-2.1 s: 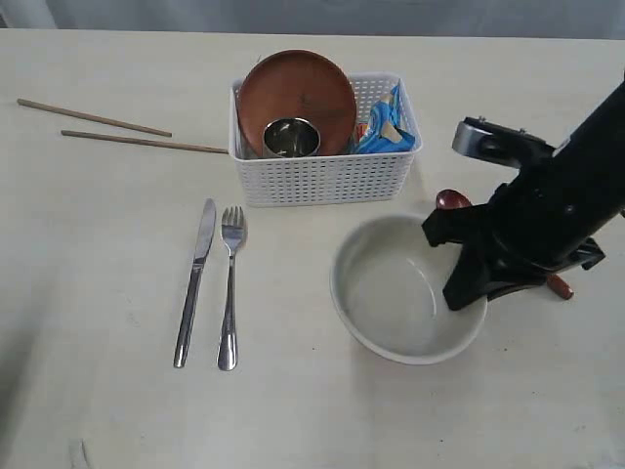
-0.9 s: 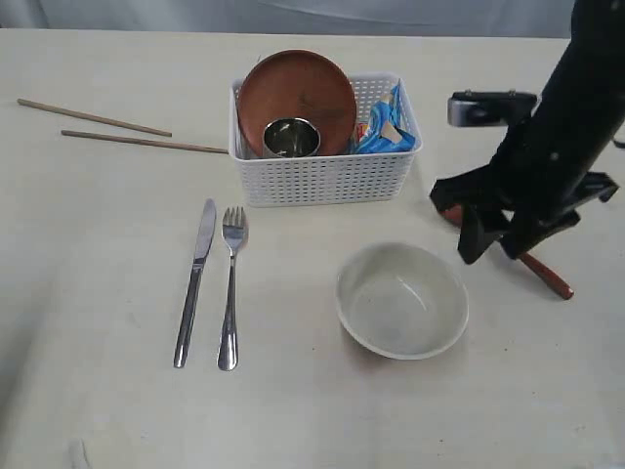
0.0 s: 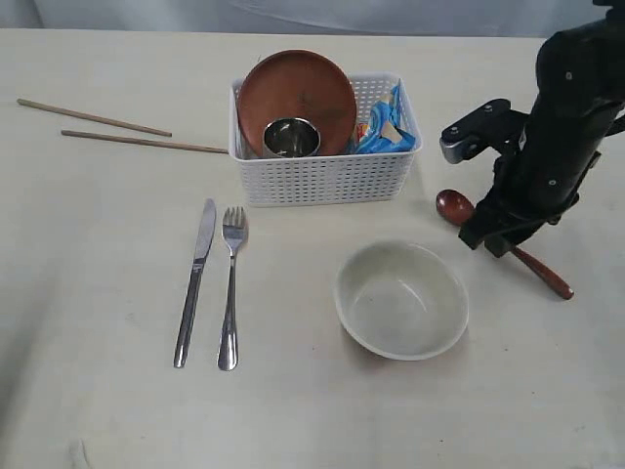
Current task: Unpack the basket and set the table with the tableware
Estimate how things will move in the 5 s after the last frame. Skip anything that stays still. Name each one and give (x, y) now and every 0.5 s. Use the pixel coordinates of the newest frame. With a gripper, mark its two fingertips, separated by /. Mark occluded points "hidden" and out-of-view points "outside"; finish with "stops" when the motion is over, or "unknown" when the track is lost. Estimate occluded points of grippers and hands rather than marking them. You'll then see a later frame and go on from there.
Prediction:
red-brown wooden spoon: (502, 242) (498, 249) (503, 248) (484, 257) (468, 274) (451, 292) (444, 299) stops
robot's right gripper: (493, 254)/(524, 231) (501, 263)/(507, 258) (556, 245)/(560, 237) (490, 287)/(488, 276) (486, 304)/(484, 294) (494, 311)/(486, 266) (475, 279)/(474, 254) (537, 101)/(537, 101) outside outside (361, 98)/(406, 75)

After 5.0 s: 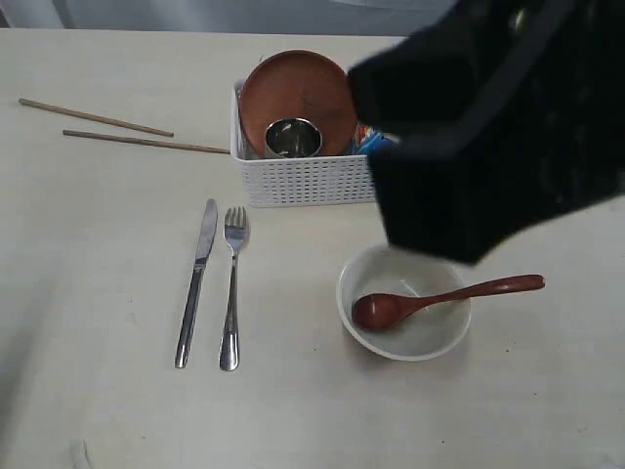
white plastic basket: (325, 141) (325, 141) (325, 141) (325, 141) (330, 141) (326, 111) (303, 91) (289, 92) stops
brown plate: (297, 107) (297, 107) (297, 107) (297, 107) (302, 107) (309, 76) (288, 56) (271, 59) stops
steel cup: (291, 153) (291, 153) (291, 153) (291, 153) (296, 153) (294, 118) (273, 97) (260, 100) (260, 100) (264, 100) (270, 91)
blue snack packet: (383, 129) (383, 129) (383, 129) (383, 129) (388, 130) (381, 107) (357, 82) (342, 78) stops
robot's right gripper: (361, 98)/(406, 75) (395, 144)/(407, 139) (481, 88)/(494, 90) (412, 102)/(451, 109) (406, 126)/(434, 129) (402, 104)/(404, 104) (365, 82)/(366, 82) outside/(375, 9) (247, 64)/(282, 61) (266, 101)/(299, 96) (281, 103)/(286, 102)

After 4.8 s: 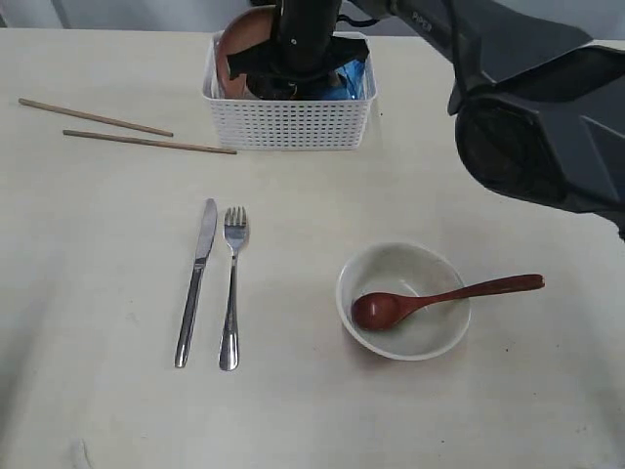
steel cup: (270, 101) (269, 77) (264, 3) (320, 153) (288, 165) (289, 157) (289, 152) stops
steel fork: (231, 288) (231, 288) (231, 288) (231, 288) (231, 288) (231, 288) (231, 288) (231, 288) (231, 288) (237, 283) (243, 275)
steel table knife: (195, 283) (195, 283) (195, 283) (195, 283) (195, 283) (195, 283) (195, 283) (195, 283) (195, 283) (188, 285) (179, 287)
robot's right gripper: (275, 106)/(292, 104) (287, 65)/(292, 64) outside (340, 154)/(345, 153) (304, 157)/(308, 156) (310, 145)/(314, 144) (298, 144)/(326, 136) (285, 178)/(314, 171) (205, 286)/(250, 271) (212, 296)/(256, 282) (232, 288)/(237, 286)

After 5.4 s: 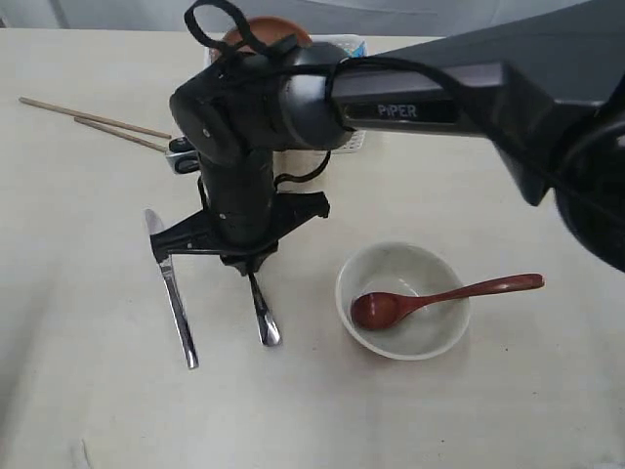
steel fork: (248, 270) (257, 235) (265, 245) (265, 247) (262, 237) hidden (262, 238) (262, 238) (262, 238) (251, 249) (246, 275)
robot's right gripper: (242, 270)/(247, 269) (280, 220)/(285, 217) (266, 264)/(269, 260) (263, 246)/(265, 242) (265, 234)/(266, 230) (257, 250)/(270, 200) (249, 256)/(265, 235) (211, 226)/(242, 203) (239, 255)/(262, 228) (244, 253)/(247, 250) (236, 270)/(240, 268)

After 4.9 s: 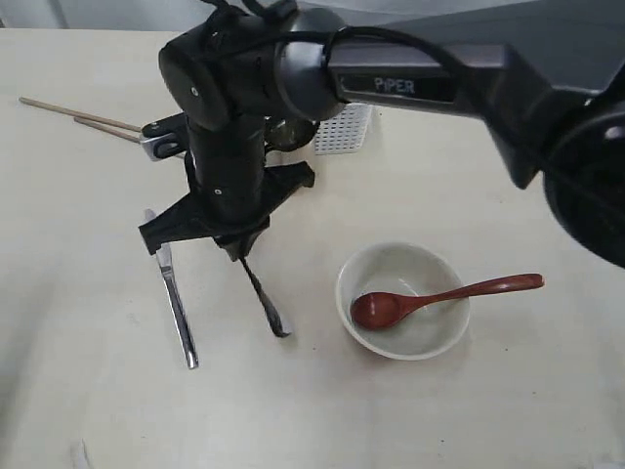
steel fork: (242, 258) (252, 313) (245, 324) (243, 336) stops
steel table knife: (172, 288) (172, 288) (172, 288) (172, 288) (172, 288) (173, 288) (177, 287) (182, 286) (196, 317) (202, 334) (201, 334)
robot's right gripper: (230, 257)/(234, 255) (219, 308)/(224, 307) (235, 310)/(240, 310) (227, 319)/(262, 318) (168, 273)/(219, 264) (142, 309)/(189, 290) (156, 316)/(189, 301) (155, 290)/(168, 287) (190, 347)/(202, 348) (193, 346)/(193, 346) (178, 325)/(226, 322)

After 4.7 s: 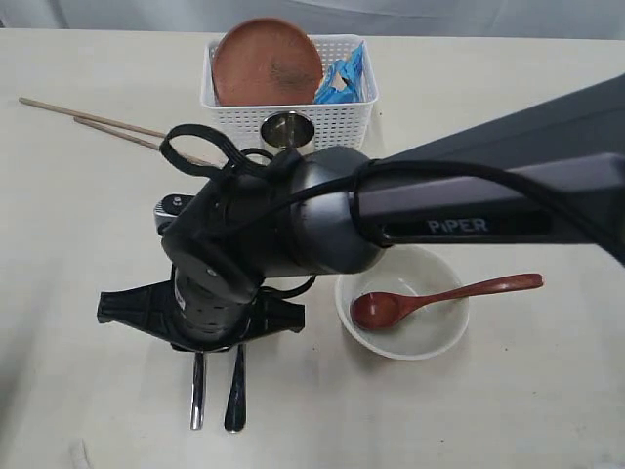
steel fork: (243, 336) (243, 336) (251, 333) (260, 331) (265, 329) (265, 329) (265, 329) (265, 329) (256, 329) (228, 300) (216, 306)
steel table knife: (201, 334) (201, 334) (195, 329) (189, 323) (188, 315) (191, 309) stops
robot's right gripper: (196, 341)/(196, 341) (187, 339)/(238, 332) (170, 336)/(220, 323) (192, 344)/(213, 338) (184, 316)/(195, 317) (178, 316)/(201, 318) (197, 298)/(249, 293) (213, 317)/(262, 306) (240, 310)/(245, 309) (217, 272)/(222, 272) (210, 285)/(215, 285)

